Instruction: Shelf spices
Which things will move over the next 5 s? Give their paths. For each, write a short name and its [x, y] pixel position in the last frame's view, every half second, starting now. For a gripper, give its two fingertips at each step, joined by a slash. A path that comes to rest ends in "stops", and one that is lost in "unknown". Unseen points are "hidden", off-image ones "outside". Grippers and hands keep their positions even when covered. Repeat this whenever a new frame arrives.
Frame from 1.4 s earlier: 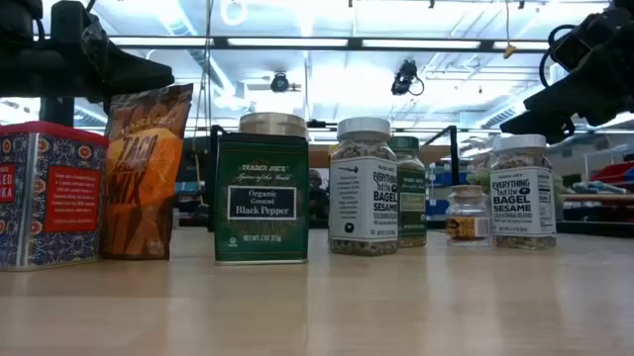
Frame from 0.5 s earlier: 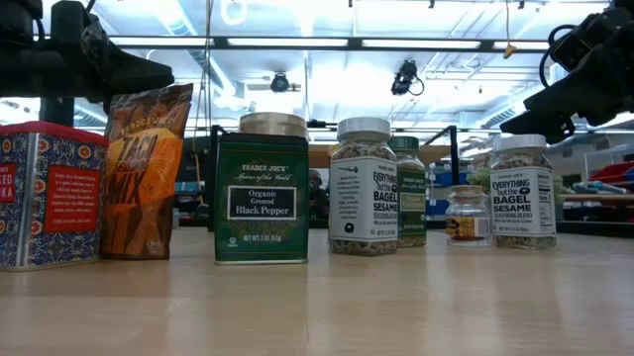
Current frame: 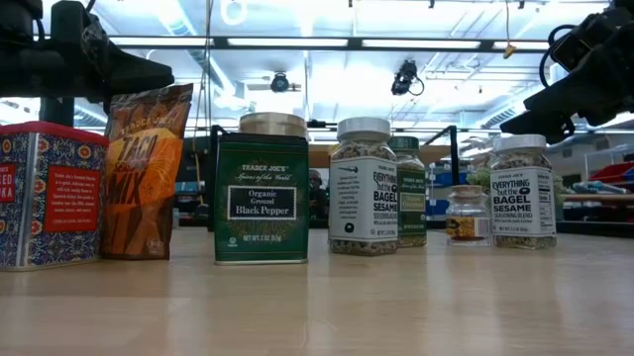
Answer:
robot's left gripper: [175, 81]/[172, 73] [175, 81]/[172, 73] [175, 81]/[172, 73] [175, 81]/[172, 73] [175, 81]/[172, 73] [175, 81]/[172, 73] [175, 81]/[172, 73] [175, 85]/[170, 76] [198, 49]/[193, 39] outside [291, 34]/[278, 3]

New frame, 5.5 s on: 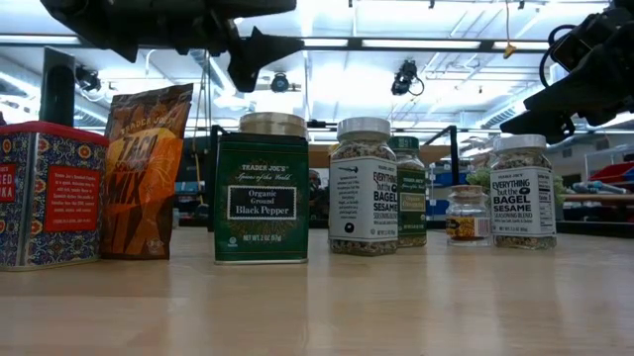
yellow-lidded spice jar: hidden hidden hidden hidden hidden hidden hidden hidden hidden [355, 129] [315, 70]
robot's left gripper: [305, 43]/[297, 4] [305, 43]/[296, 4] [305, 55]/outside [307, 92]/[306, 51] [335, 146]/[336, 123] [351, 161]/[358, 149] [369, 150]/[371, 139] [381, 161]/[385, 152] [373, 166]/[378, 160] [368, 120]/[371, 109] [322, 39]/[326, 26]
robot's right gripper: [523, 107]/[500, 130] [523, 107]/[500, 130] [523, 107]/[500, 130] [523, 107]/[500, 130] [522, 103]/[499, 127] [521, 100]/[498, 124] [520, 97]/[497, 122] [519, 93]/[496, 119] stops

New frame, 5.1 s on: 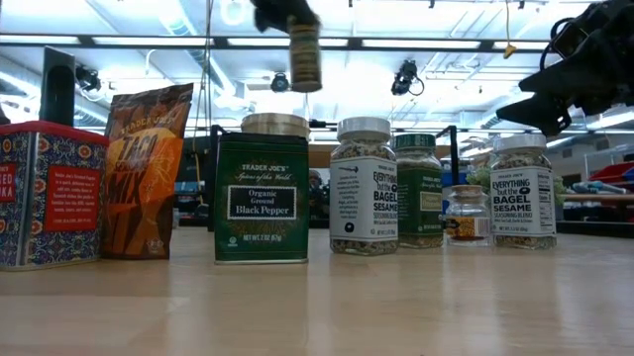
yellow-lidded spice jar: [305, 55] [288, 91] [272, 127] [264, 133] [259, 132] stops
robot's left gripper: [307, 40]/[312, 28] [277, 77]/[284, 71] [275, 114]/[281, 109] [268, 114]/[275, 108] [264, 126]/[272, 120] [263, 125]/[271, 120] [261, 125]/[269, 119] [259, 116]/[268, 109] [261, 109]/[271, 102] [271, 70]/[277, 58] [314, 51]/[319, 31]

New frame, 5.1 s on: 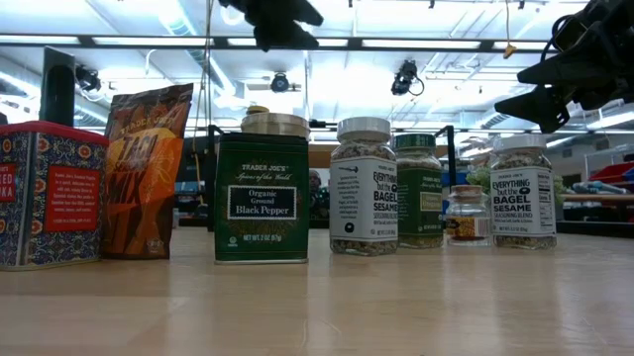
green-lidded spice jar: [416, 192] [416, 192] [416, 192] [416, 192] [416, 192] [419, 191] [414, 196] [374, 222] stops
robot's left gripper: [319, 45]/[323, 23] [350, 7]/outside [379, 24]/outside [389, 62]/[416, 27] [400, 124]/[437, 101] [396, 144]/[436, 126] [396, 166]/[437, 153] [394, 166]/[433, 155] [395, 165]/[433, 155] [402, 161]/[440, 150] [397, 141]/[429, 136]

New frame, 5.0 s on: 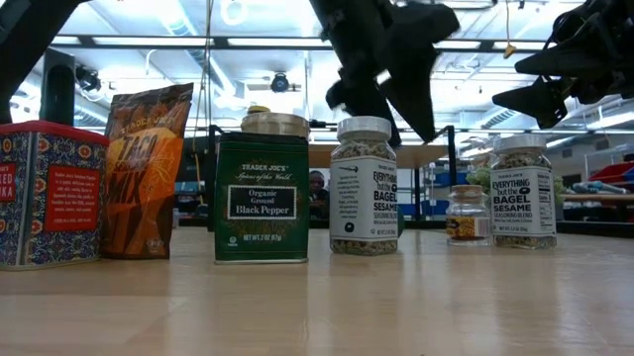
robot's left gripper: [397, 141]/[429, 136] [355, 24]/[381, 14] [274, 24]/outside [209, 28]/outside [202, 45]/[186, 11] [211, 79]/[200, 56] [202, 118]/[188, 101] [204, 112]/[189, 99] stops
robot's right gripper: [514, 70]/[491, 101] [514, 70]/[491, 101] [513, 67]/[491, 99] [513, 66]/[491, 98] [497, 53]/[485, 91] [481, 76]/[477, 100] outside/[451, 12] [471, 10]/[478, 49] [484, 156]/[500, 178] [567, 220]/[593, 220] [529, 176]/[553, 180]

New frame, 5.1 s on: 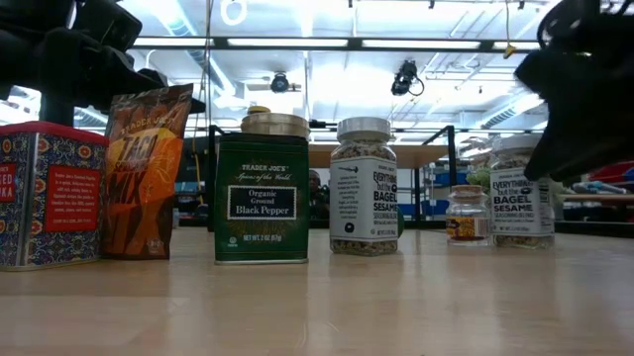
robot's left gripper: [205, 107]/[188, 101] [205, 108]/[188, 101] [206, 104]/[190, 96] [206, 104]/[190, 96] [209, 87]/[186, 72] [213, 93]/[188, 73] [213, 93]/[188, 73] stops
robot's right gripper: [529, 178]/[554, 179] [566, 178]/[595, 171] [617, 152]/outside [580, 179]/[604, 186] [586, 216]/[615, 226] [590, 221]/[613, 227] [583, 220]/[615, 228] [569, 216]/[618, 249] [608, 127]/outside [544, 184]/[583, 208] [545, 232]/[580, 246]

